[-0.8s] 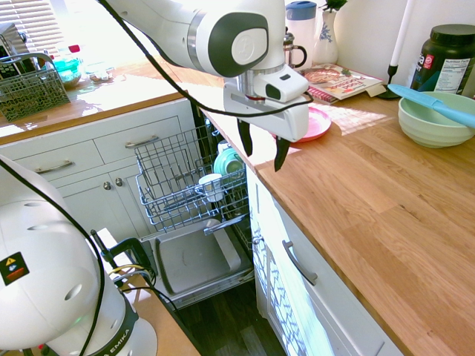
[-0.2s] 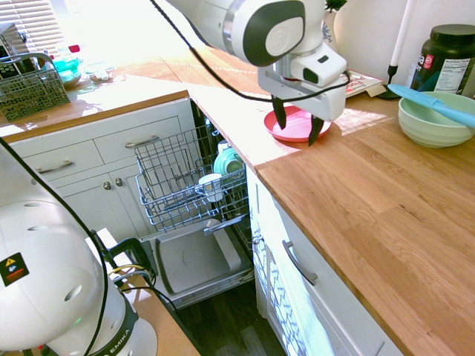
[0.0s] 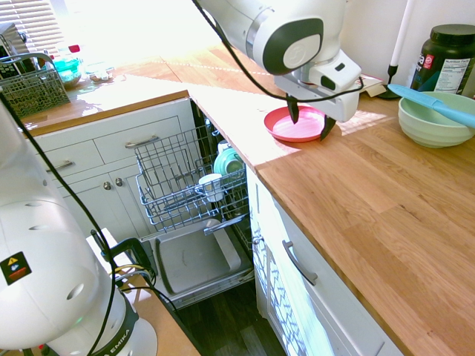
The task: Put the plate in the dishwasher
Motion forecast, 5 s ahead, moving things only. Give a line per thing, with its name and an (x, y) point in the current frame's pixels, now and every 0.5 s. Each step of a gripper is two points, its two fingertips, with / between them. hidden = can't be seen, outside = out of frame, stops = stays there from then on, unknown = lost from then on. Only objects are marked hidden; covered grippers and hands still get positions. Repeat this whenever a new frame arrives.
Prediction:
pink plate: (298, 123) (297, 123) (294, 122) (292, 122) (298, 119) (292, 90) (245, 54) (199, 111) (178, 137) (171, 147) (166, 153)
robot gripper: (295, 123)/(321, 140) (298, 126)/(321, 143) (301, 127)/(318, 140) (305, 130)/(316, 138) (320, 123)/(324, 128) (318, 80)/(321, 84) (263, 30)/(266, 33) (202, 86)/(206, 85) (177, 112)/(180, 111) (171, 123)/(174, 122) (163, 130)/(166, 128)

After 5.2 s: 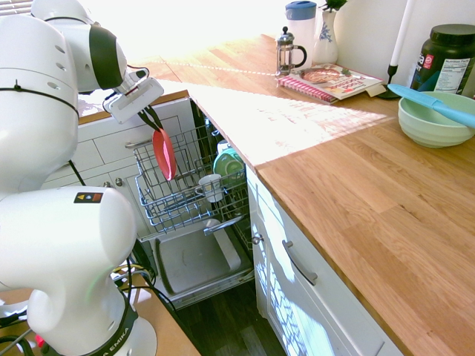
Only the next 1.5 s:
pink plate: (164, 154) (162, 155) (162, 159) (164, 169)
robot gripper: (160, 131)/(163, 129) (154, 136)/(162, 133) (149, 139)/(165, 132) (143, 141)/(165, 133)

